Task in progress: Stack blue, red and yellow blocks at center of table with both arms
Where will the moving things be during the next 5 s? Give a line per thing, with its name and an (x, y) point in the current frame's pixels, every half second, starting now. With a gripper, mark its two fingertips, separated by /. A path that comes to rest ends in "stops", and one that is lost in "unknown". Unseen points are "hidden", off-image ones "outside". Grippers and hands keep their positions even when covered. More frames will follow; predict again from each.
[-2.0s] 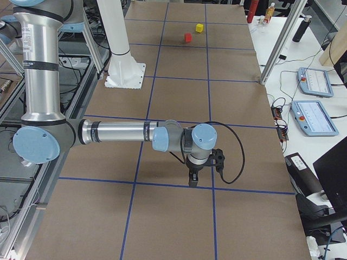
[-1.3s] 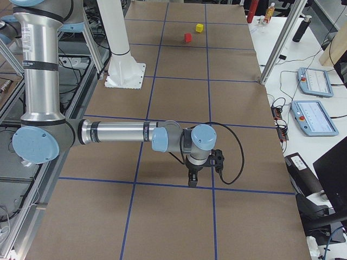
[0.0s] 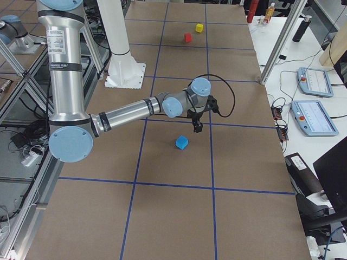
blue block: (182, 142) (182, 142) (182, 142) (182, 142) (182, 142) (187, 129) (193, 116) (196, 102) (197, 89) (197, 76) (196, 72)
robot's right gripper: (188, 119)/(194, 132) (181, 125)/(191, 136) (180, 129)/(190, 139) (182, 131)/(192, 141) (181, 134)/(190, 145) (182, 138)/(187, 144) (186, 126)/(191, 133) (201, 95)/(204, 101) (208, 73)/(208, 78) (202, 69)/(202, 74) (197, 71)/(197, 76)

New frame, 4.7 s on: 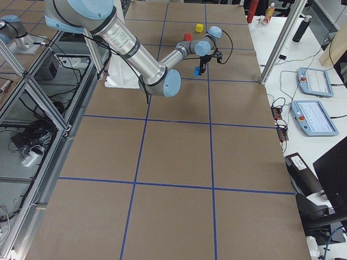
robot's left gripper: outside outside outside outside outside outside/(199, 3) (194, 10)/(196, 15) (196, 23)/(198, 28) (196, 30)/(198, 35) (193, 33)/(195, 39) (190, 32)/(192, 37)
robot's right gripper: (200, 70)/(200, 74) (196, 71)/(196, 76) (195, 72)/(196, 76) (195, 72)/(195, 77) (196, 67)/(196, 76) (203, 67)/(203, 77) (208, 77)/(209, 87) (209, 79)/(210, 89) (209, 80)/(210, 90) stops

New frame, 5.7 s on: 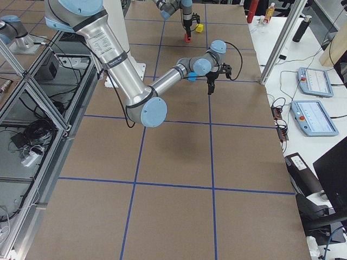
red block: (188, 37) (188, 37) (189, 37) (190, 44) (191, 55) (191, 66) (192, 67) (193, 68) stops
robot's left gripper: (187, 34)/(188, 40) (186, 34)/(187, 38) (187, 31)/(187, 35) (189, 47)/(188, 51) (190, 62)/(189, 66) (192, 65)/(189, 70) (192, 66)/(190, 70) (193, 66)/(191, 70) (195, 67)/(193, 71) (195, 67)/(193, 72) (194, 66)/(191, 74)
robot's right gripper: (208, 83)/(209, 94) (209, 84)/(210, 94) (211, 89)/(213, 100) (216, 102)/(218, 113) (219, 111)/(221, 124) (218, 113)/(220, 126) stops

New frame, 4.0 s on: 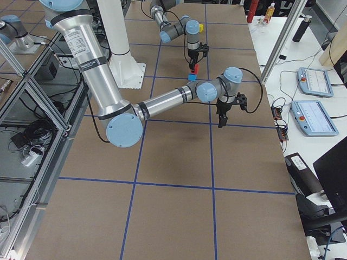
robot's left gripper: (195, 67)/(193, 71) (195, 67)/(193, 72) (194, 66)/(191, 74) (196, 60)/(194, 67) (204, 33)/(201, 40) (209, 21)/(206, 26) (212, 19)/(209, 24) (210, 19)/(207, 25) (208, 20)/(205, 25) (208, 21)/(206, 27) (205, 24)/(203, 29)

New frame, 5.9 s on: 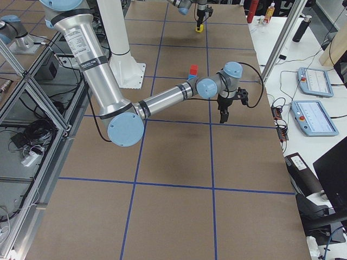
yellow block: (200, 28) (200, 26) (201, 24) (201, 26) (200, 39) (199, 51) (197, 59) (196, 61) (195, 63) stops
robot's left gripper: (200, 24)/(198, 29) (199, 25)/(197, 29) (198, 24)/(197, 27) (203, 20)/(202, 23) (202, 35)/(202, 39) (198, 50)/(197, 55) (196, 58)/(195, 62) (194, 60)/(193, 65) stops

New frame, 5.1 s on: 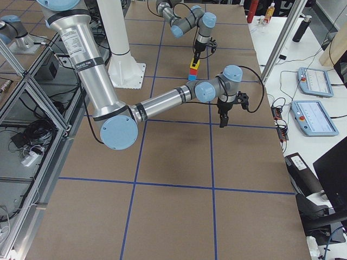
robot's left gripper: (194, 61)/(193, 65) (195, 58)/(193, 66) (197, 49)/(195, 56) (199, 21)/(196, 27) (204, 0)/(201, 6) outside outside outside stops
robot's right gripper: (220, 114)/(221, 126) (220, 113)/(222, 126) (221, 114)/(223, 127) (223, 116)/(225, 130) (220, 131)/(222, 146) (211, 151)/(212, 169) (203, 161)/(202, 179) (198, 161)/(196, 180) stops

